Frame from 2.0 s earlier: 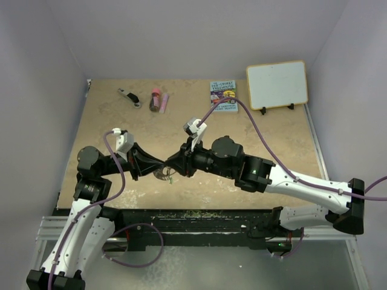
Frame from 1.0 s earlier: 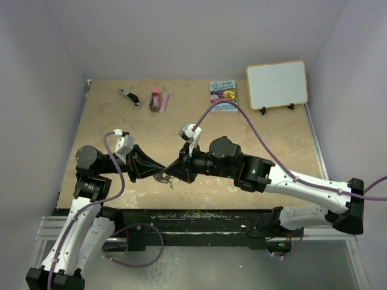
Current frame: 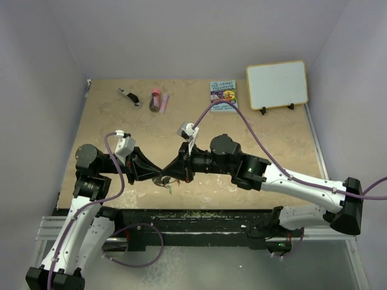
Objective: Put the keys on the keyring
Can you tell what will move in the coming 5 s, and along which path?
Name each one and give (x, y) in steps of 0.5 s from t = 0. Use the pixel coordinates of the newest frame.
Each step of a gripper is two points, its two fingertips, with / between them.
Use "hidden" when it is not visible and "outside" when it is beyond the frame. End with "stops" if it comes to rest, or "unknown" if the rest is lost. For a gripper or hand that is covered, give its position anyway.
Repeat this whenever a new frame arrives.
large keyring with colored tags: (163, 180) (163, 182) (163, 185) (169, 188) (172, 181) (183, 167) (195, 152) (201, 137) (206, 121) stops
robot's left gripper: (165, 172)/(165, 172) (164, 174)/(164, 174) (164, 171)/(164, 173) (163, 169)/(162, 173) (164, 167)/(164, 171) (165, 151)/(165, 155) (171, 137)/(172, 141) (183, 115)/(184, 118) (185, 106)/(190, 113) (188, 106)/(197, 120) (196, 104)/(207, 123)
robot's right gripper: (162, 172)/(162, 172) (159, 173)/(159, 173) (162, 173)/(162, 173) (166, 175)/(166, 175) (171, 168)/(171, 168) (184, 153)/(184, 153) (199, 137)/(199, 137) (203, 117)/(203, 117) (216, 98)/(216, 98) (212, 97)/(212, 97) (215, 101)/(215, 101)

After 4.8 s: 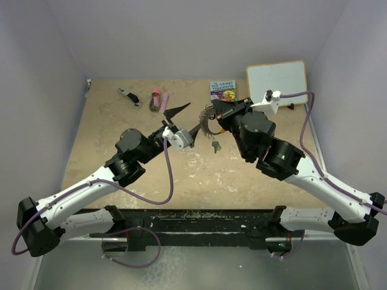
large keyring with colored tags: (212, 122) (207, 118) (208, 123) (209, 126) (209, 125) (210, 125) (210, 124) (212, 127) (214, 130) (215, 129) (215, 127)
robot's left gripper: (191, 103)/(203, 121) (203, 110)/(209, 123) (204, 108)/(209, 119) (205, 110)/(208, 116) (207, 112)/(208, 115) (207, 112)/(208, 114) (208, 113)/(208, 113) (208, 111)/(208, 111) (211, 115)/(211, 115) (210, 116)/(210, 116) (206, 111)/(208, 122)
robot's right gripper: (216, 100)/(216, 100) (214, 102)/(214, 102) (212, 103)/(212, 103) (211, 104)/(211, 104) (213, 105)/(213, 105) (212, 104)/(212, 104) (211, 106)/(211, 106) (212, 107)/(212, 107) (216, 111)/(216, 111) (217, 109)/(217, 109) (218, 108)/(218, 108)

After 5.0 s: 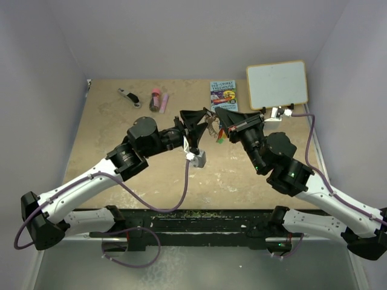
large keyring with colored tags: (215, 127) (213, 126) (211, 127) (213, 124) (214, 122) (212, 117) (212, 121) (214, 125) (214, 129) (213, 129) (211, 130)
robot's left gripper: (207, 112)/(208, 123) (205, 104)/(210, 117) (209, 107)/(211, 113) (210, 107)/(213, 113) (211, 107)/(214, 113) (211, 107)/(213, 110) (212, 109)/(212, 109) (213, 112)/(213, 112) (214, 115)/(214, 115) stops

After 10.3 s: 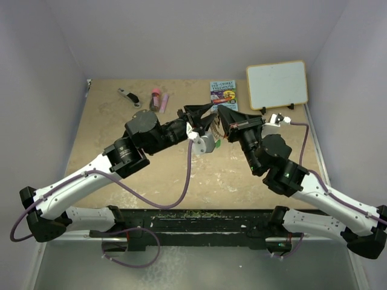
large keyring with colored tags: (218, 127) (220, 125) (221, 124) (220, 124) (220, 122) (218, 120) (217, 123) (216, 127) (215, 132) (210, 160) (204, 173)
robot's left gripper: (214, 104)/(217, 113) (216, 108)/(219, 116) (216, 106)/(220, 114) (217, 107)/(221, 115) (217, 102)/(221, 109) (217, 102)/(219, 106) (218, 104)/(218, 104) (216, 110)/(217, 110) (214, 114)/(214, 114) (217, 145)/(217, 145) (212, 160)/(212, 160)
robot's right gripper: (220, 106)/(220, 106) (222, 103)/(222, 103) (222, 103)/(222, 103) (222, 102)/(222, 102) (222, 101)/(222, 101) (219, 101)/(219, 101) (218, 101)/(218, 101) (221, 100)/(220, 107) (264, 108)/(269, 109) (235, 138)/(240, 133) (223, 157)/(227, 151)

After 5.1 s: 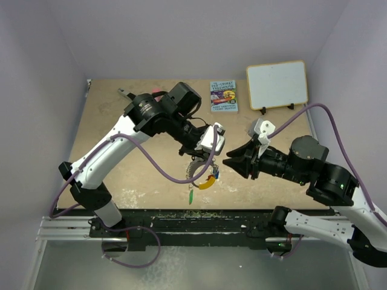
large keyring with colored tags: (203, 174) (202, 174) (202, 176) (203, 177) (201, 176) (206, 175) (218, 173) (217, 172) (228, 168) (222, 164) (218, 161)
robot's left gripper: (212, 161)/(212, 161) (212, 163)/(212, 163) (211, 164)/(211, 164) (212, 164)/(212, 164) (212, 165)/(212, 165) (215, 164)/(215, 164) (217, 161)/(216, 163) (218, 157)/(217, 159) (218, 146)/(215, 154) (223, 139)/(221, 148) (225, 139)/(223, 147)
robot's right gripper: (222, 160)/(225, 154) (211, 164)/(214, 158) (211, 163)/(213, 160) (211, 161)/(212, 159) (212, 161)/(212, 161) (215, 161)/(215, 161) (222, 158)/(222, 158) (224, 156)/(224, 156) (228, 153)/(228, 153) (226, 150)/(226, 150) (224, 145)/(224, 145)

